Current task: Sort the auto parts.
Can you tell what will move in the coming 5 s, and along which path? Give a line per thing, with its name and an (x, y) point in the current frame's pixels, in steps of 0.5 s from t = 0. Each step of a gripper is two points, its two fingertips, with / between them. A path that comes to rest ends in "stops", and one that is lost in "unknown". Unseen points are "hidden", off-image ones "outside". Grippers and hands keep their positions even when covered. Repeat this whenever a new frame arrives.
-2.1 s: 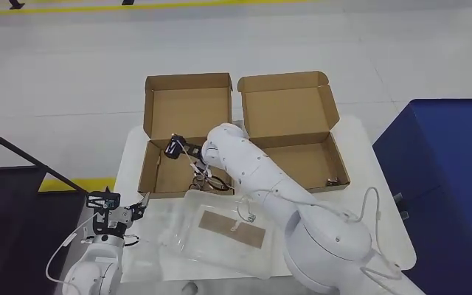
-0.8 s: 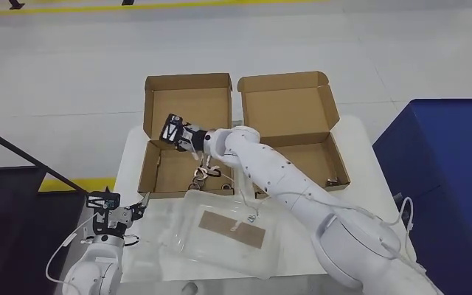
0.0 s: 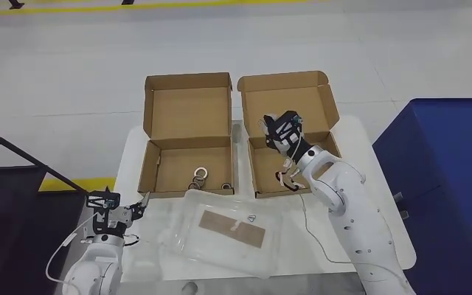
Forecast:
left gripper: (107, 187)/(149, 192) (105, 185)/(149, 191) (159, 192)/(204, 213) (186, 204)/(227, 223) (214, 216)/(250, 233) (231, 220)/(266, 236) (237, 220)/(268, 232) (239, 219)/(263, 227) (243, 218)/(261, 224) (247, 218)/(260, 222) (248, 217)/(259, 221)
right gripper: (260, 122)/(271, 114) (251, 129)/(276, 107) (247, 136)/(284, 105) stops

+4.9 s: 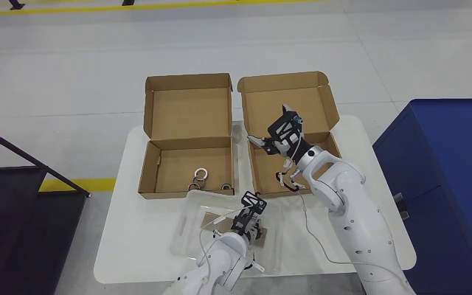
left gripper: (249, 217)/(260, 221) (248, 218)/(257, 221) (244, 221)/(251, 223) (240, 222)/(247, 225) (240, 223)/(247, 226) (242, 221)/(251, 225) (242, 219)/(253, 223) (239, 218)/(251, 222) (241, 217)/(251, 221) stops

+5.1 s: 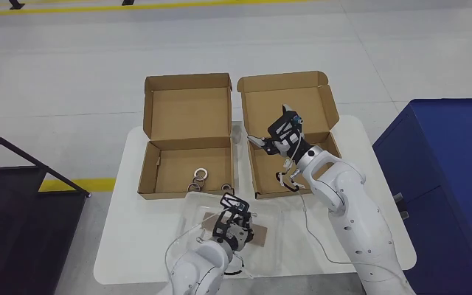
left gripper: (244, 218)/(250, 221) (243, 225)/(249, 229) (235, 228)/(243, 233) (225, 222)/(253, 237) (228, 219)/(247, 230) (231, 219)/(246, 228) (231, 223)/(246, 233) (233, 225)/(248, 235) stops

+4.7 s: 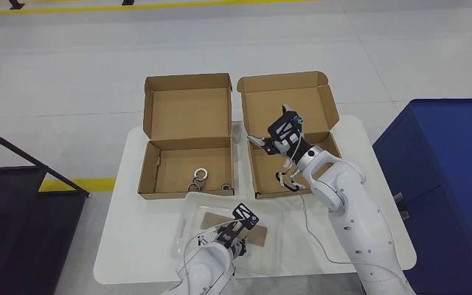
small silver bolt: hidden hidden hidden hidden (267, 233) (260, 236) (259, 239) (264, 240) (261, 268) (252, 264) (242, 261)
left gripper: (234, 225)/(249, 236) (237, 229)/(244, 234) (244, 230)/(248, 234) (254, 231)/(257, 235) (264, 231)/(266, 235) (259, 233)/(259, 239) (259, 235)/(257, 242) (249, 221)/(252, 229) (192, 191)/(215, 202) (218, 197)/(231, 207) (245, 202)/(247, 211)

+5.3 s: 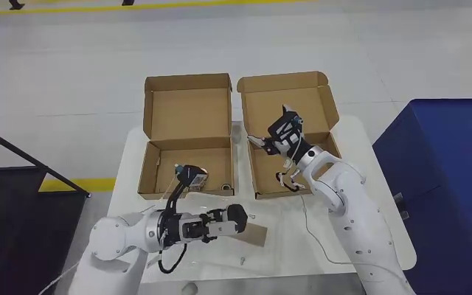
left gripper: (244, 215)/(244, 224) (205, 210)/(206, 218) (188, 202)/(189, 209) (144, 180)/(147, 187) stops
right gripper: (247, 136)/(283, 105) (235, 172)/(250, 126) (234, 192)/(235, 144) (236, 218)/(221, 172) (250, 263)/(219, 223) (248, 269)/(224, 229) (246, 272)/(225, 233) (245, 273)/(225, 237) (246, 271)/(224, 239) (245, 272)/(222, 242) (242, 274)/(219, 243)

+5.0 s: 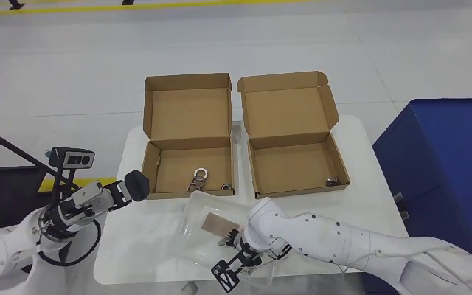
right gripper: (242, 274)/(219, 243) (239, 274)/(217, 246) (234, 268)/(218, 249) (232, 271)/(216, 251) (227, 271)/(213, 256) (225, 265)/(212, 251) (223, 268)/(212, 254) (219, 266)/(211, 255) (215, 263)/(209, 255) (211, 262)/(207, 256) (207, 248)/(203, 242)

